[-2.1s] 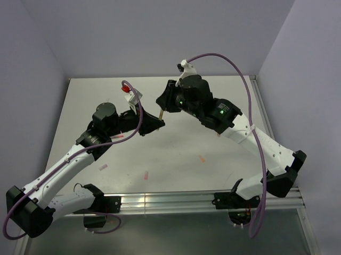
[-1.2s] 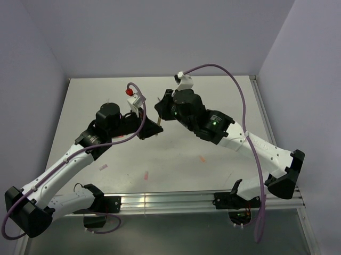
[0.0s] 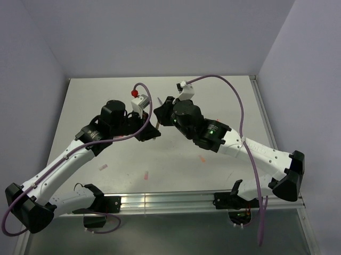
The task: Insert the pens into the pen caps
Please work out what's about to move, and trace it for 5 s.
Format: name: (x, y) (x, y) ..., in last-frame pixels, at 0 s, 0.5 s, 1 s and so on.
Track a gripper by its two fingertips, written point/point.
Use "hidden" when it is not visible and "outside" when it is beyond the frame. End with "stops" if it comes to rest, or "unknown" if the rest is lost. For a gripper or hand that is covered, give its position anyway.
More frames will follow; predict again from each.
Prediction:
yellow pen with cap: (157, 126) (164, 109) (178, 99) (187, 105) (188, 108) (187, 110) stops
robot's left gripper: (159, 131)/(160, 131) (156, 115)/(164, 122) (132, 112)/(145, 116) (126, 114)/(139, 117) (121, 113)/(138, 115) stops
robot's right gripper: (154, 112)/(156, 112) (161, 94)/(163, 94) (176, 84)/(177, 84) (187, 95)/(188, 95) (186, 101)/(187, 101) (184, 101)/(189, 101) (178, 97)/(184, 97) (157, 99)/(162, 98) (160, 104)/(164, 103) (160, 105)/(164, 104) (162, 108)/(165, 107)

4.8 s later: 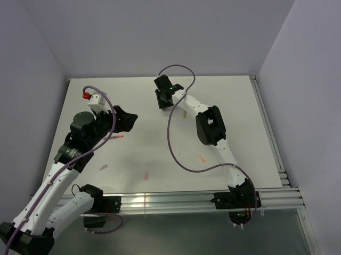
purple pen: (162, 104) (162, 104) (161, 102) (150, 117) (145, 119) (142, 119) stops
robot's left gripper: (121, 114)/(136, 115) (122, 115)/(136, 115) (119, 111)/(132, 109) (129, 108)/(139, 108) (134, 110)/(143, 110) (137, 111)/(144, 111) (140, 111)/(143, 111) (142, 112)/(142, 112) stops
robot's right gripper: (161, 108)/(165, 107) (164, 108)/(164, 108) (165, 109)/(165, 109) (153, 125)/(153, 125) (147, 125)/(147, 125) (143, 125)/(143, 125) (142, 124)/(142, 124) (140, 125)/(142, 124) (136, 125)/(139, 123) stops

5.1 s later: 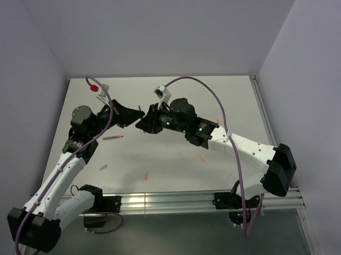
purple pen: (142, 120) (150, 115) (156, 113) (162, 113) (167, 113) (169, 113) (169, 114) (170, 113) (170, 113) (166, 117) (150, 132)
translucent purple pen cap: (103, 167) (103, 167) hidden hidden hidden hidden hidden hidden hidden (109, 155) (126, 121)
robot's left gripper: (143, 112)/(143, 112) (133, 114)/(139, 112) (103, 134)/(110, 126) (100, 163)/(103, 153) (103, 166)/(104, 156) (103, 169)/(103, 160) (100, 170)/(100, 161) (101, 170)/(100, 163) (101, 169)/(101, 166) (109, 148)/(109, 148) (127, 100)/(127, 99)
robot's right gripper: (136, 125)/(137, 125) (143, 122)/(144, 121) (151, 122)/(152, 122) (160, 119)/(162, 119) (161, 118)/(162, 118) (163, 119)/(164, 118) (164, 118)/(165, 118) (164, 118)/(165, 118) (165, 118)/(165, 118) (165, 118)/(166, 118) (146, 136)/(147, 136)

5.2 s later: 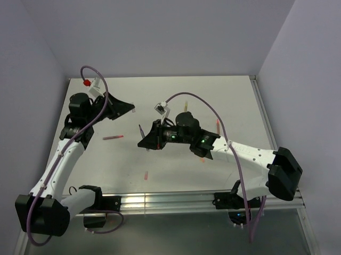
purple pen: (144, 138) (141, 135) (141, 130) (141, 127) (140, 127) (140, 126) (141, 126) stops
translucent purple pen cap: (133, 107) (136, 105) (137, 107) (137, 107) (137, 107) (137, 107) (137, 107) (137, 108) (139, 109) (140, 110) (141, 112)
robot's left gripper: (133, 106)/(133, 106) (136, 103)/(136, 103) (137, 105)/(137, 105) (138, 105)/(138, 105) (138, 105)/(138, 105) (138, 106)/(138, 106) (138, 106)/(138, 106) (138, 106)/(138, 106) (139, 107)/(139, 107) (140, 109)/(140, 109) (142, 112)/(142, 112)
robot's right gripper: (138, 143)/(139, 143) (135, 142)/(136, 141) (135, 136)/(136, 135) (134, 132)/(135, 132) (134, 132)/(135, 132) (134, 132)/(135, 132) (135, 132)/(136, 131) (135, 132)/(136, 131) (136, 132)/(137, 132) (137, 131)/(138, 131) (137, 130)/(138, 129)

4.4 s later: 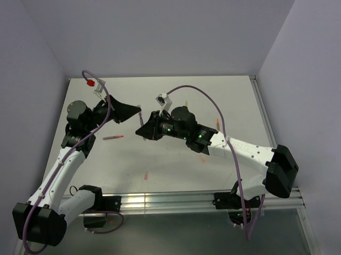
purple pen: (142, 126) (143, 126) (144, 126) (146, 128) (149, 119) (159, 88) (160, 116) (152, 132) (149, 133) (147, 132) (147, 129)
translucent purple pen cap: (140, 110) (141, 112) (142, 114) (143, 117) (147, 108) (160, 77) (159, 103) (149, 119) (146, 121) (145, 120) (145, 117)
robot's left gripper: (140, 108)/(140, 108) (141, 110)/(141, 110) (143, 113)/(143, 113) (143, 117)/(143, 117) (147, 123)/(147, 123) (153, 142)/(153, 142) (127, 112)/(137, 112) (139, 111)/(146, 114) (144, 114)/(149, 118) (148, 117)/(148, 118) (147, 116)/(147, 116)
robot's right gripper: (136, 131)/(138, 131) (137, 129)/(138, 129) (138, 130)/(139, 129) (141, 133)/(142, 133) (145, 121)/(146, 121) (152, 87)/(153, 87) (152, 122)/(153, 122) (145, 138)/(146, 138) (142, 139)/(143, 138) (141, 139)/(141, 138) (140, 136)/(141, 135)

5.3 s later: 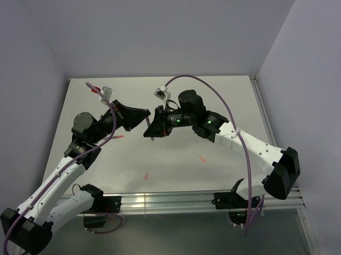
purple pen: (150, 126) (152, 124) (154, 119) (155, 113) (155, 107) (166, 104) (173, 107) (173, 111) stops
translucent purple pen cap: (147, 114) (148, 112) (151, 107) (153, 102) (153, 96) (165, 95) (172, 100) (173, 105) stops
robot's left gripper: (150, 113)/(150, 113) (151, 111)/(151, 111) (153, 107)/(153, 107) (160, 106)/(160, 106) (155, 92)/(155, 92) (166, 93)/(166, 93) (173, 100)/(173, 100) (170, 103)/(175, 101) (154, 98)/(159, 97) (125, 113)/(133, 112) (113, 130)/(124, 130)
robot's right gripper: (144, 132)/(145, 132) (146, 130)/(147, 129) (147, 127)/(148, 126) (149, 118)/(153, 115) (164, 116)/(172, 112) (189, 113)/(199, 113) (192, 119)/(203, 119) (193, 121)/(204, 122) (193, 122)/(203, 123) (186, 122)/(197, 122) (184, 123)/(194, 123)

